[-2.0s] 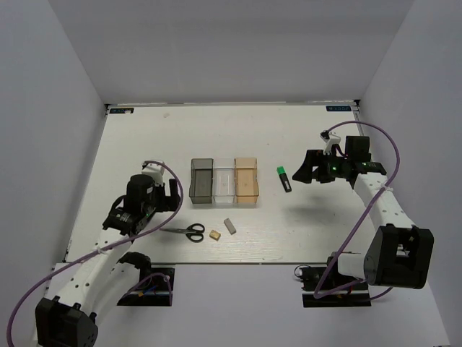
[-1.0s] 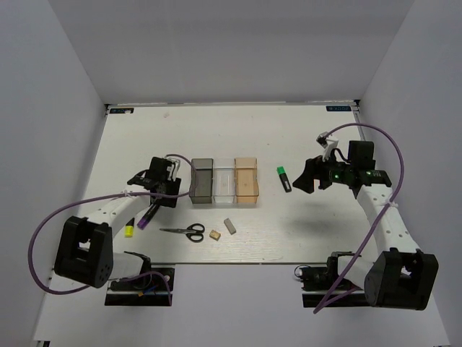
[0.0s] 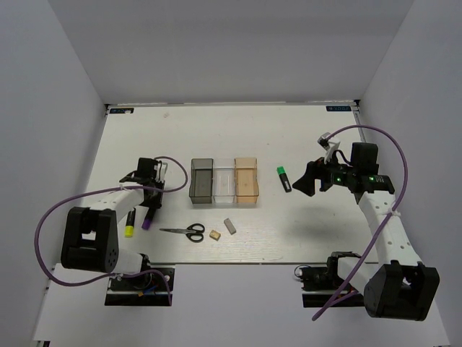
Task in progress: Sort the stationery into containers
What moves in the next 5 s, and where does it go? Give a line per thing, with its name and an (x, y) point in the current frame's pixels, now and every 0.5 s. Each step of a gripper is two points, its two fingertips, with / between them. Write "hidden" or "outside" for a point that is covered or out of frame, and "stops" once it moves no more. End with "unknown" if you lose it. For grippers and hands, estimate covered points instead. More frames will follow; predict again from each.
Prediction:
purple highlighter: (149, 216) (155, 207) (170, 185) (200, 169) (205, 182) stops
yellow highlighter: (130, 222) (130, 222) (130, 222) (130, 222) hidden (130, 222) (130, 222) (130, 222) (135, 218) (168, 187) (200, 168)
robot's left gripper: (151, 205)/(157, 206) (154, 201)/(160, 201) (172, 170)/(177, 170) (201, 158)/(206, 158) (200, 159)/(210, 160) (140, 190)/(147, 188) (120, 218)/(137, 211) (125, 221)/(139, 218) (132, 216)/(138, 215) (166, 183)/(171, 182) (199, 163)/(204, 163)
robot's right gripper: (293, 184)/(308, 174) (294, 184)/(309, 174) (294, 185)/(308, 176) (295, 186)/(310, 177) (296, 186)/(311, 177) (300, 183)/(307, 179) (297, 187)/(308, 179) (297, 188)/(308, 179) (299, 186)/(310, 179) (303, 184)/(309, 180) (306, 183)/(307, 182)

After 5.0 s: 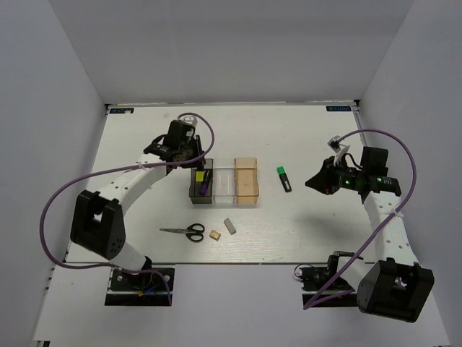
yellow highlighter: (200, 168) (205, 177) (197, 182) stops
green highlighter: (284, 179) (284, 179) (284, 179) (284, 179) (281, 178) (247, 172) (216, 172) (207, 175) (202, 178) stops
robot's left gripper: (198, 162)/(203, 162) (196, 167)/(210, 166) (170, 176)/(189, 175) (145, 199)/(165, 195) (144, 199)/(164, 195) (153, 198)/(163, 197) (155, 200)/(164, 198) (161, 201)/(172, 200) (182, 211)/(187, 213) (193, 218)/(198, 225) (194, 216)/(198, 223)
robot's right gripper: (306, 182)/(307, 182) (302, 185)/(313, 180) (291, 183)/(301, 179) (281, 181)/(291, 176) (284, 180)/(289, 177) (263, 167)/(266, 163) (206, 173)/(210, 171) (201, 173)/(207, 171) (207, 169)/(207, 169) (257, 185)/(262, 181) (267, 184)/(273, 181)

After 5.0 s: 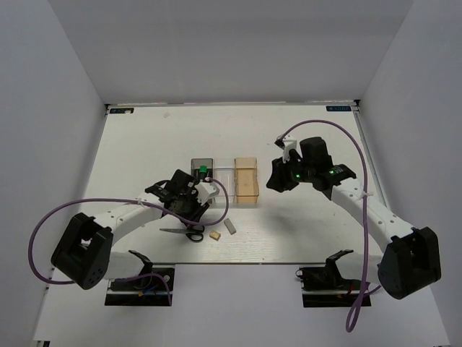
black-handled scissors: (186, 232) (186, 232) (189, 231) (217, 172) (225, 168) (224, 179) stops
robot's left gripper: (194, 217)/(198, 223) (195, 221)/(198, 226) (196, 225)/(196, 225) (217, 158)/(217, 158) (223, 150)/(223, 150) (213, 162)/(224, 160) (202, 180)/(214, 181) (160, 227)/(175, 224) (157, 234)/(173, 232) (173, 235)/(185, 235) (198, 228)/(210, 233)
robot's right gripper: (267, 184)/(273, 181) (273, 181)/(279, 178) (274, 180)/(286, 175) (282, 177)/(284, 176) (285, 174)/(292, 172) (285, 174)/(295, 171) (278, 187)/(278, 187) (237, 226)/(243, 216) (228, 231)/(236, 221) (230, 223)/(230, 223) (247, 179)/(249, 177)

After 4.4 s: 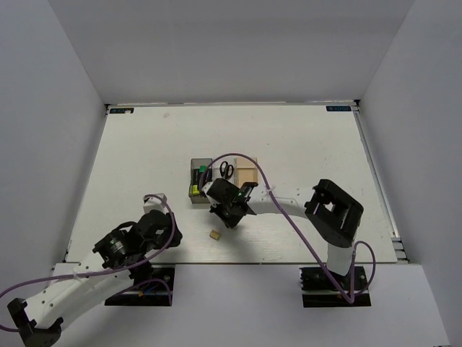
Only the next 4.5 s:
robot's left gripper: (168, 236)/(181, 235) (195, 229)/(203, 232) (204, 228)/(217, 234) (208, 229)/(219, 230) (206, 231)/(220, 232) (210, 233)/(223, 234) (214, 237)/(221, 238) (246, 186)/(254, 188) (238, 181)/(253, 185) (220, 174)/(243, 181)
robot's right gripper: (229, 224)/(229, 223) (241, 182)/(243, 180) (245, 179)/(254, 172) (256, 167)/(265, 163) (272, 171)/(283, 167) (275, 171)/(286, 168) (277, 170)/(289, 168) (293, 176)/(295, 176) (294, 177)/(311, 172) (293, 181)/(315, 176)

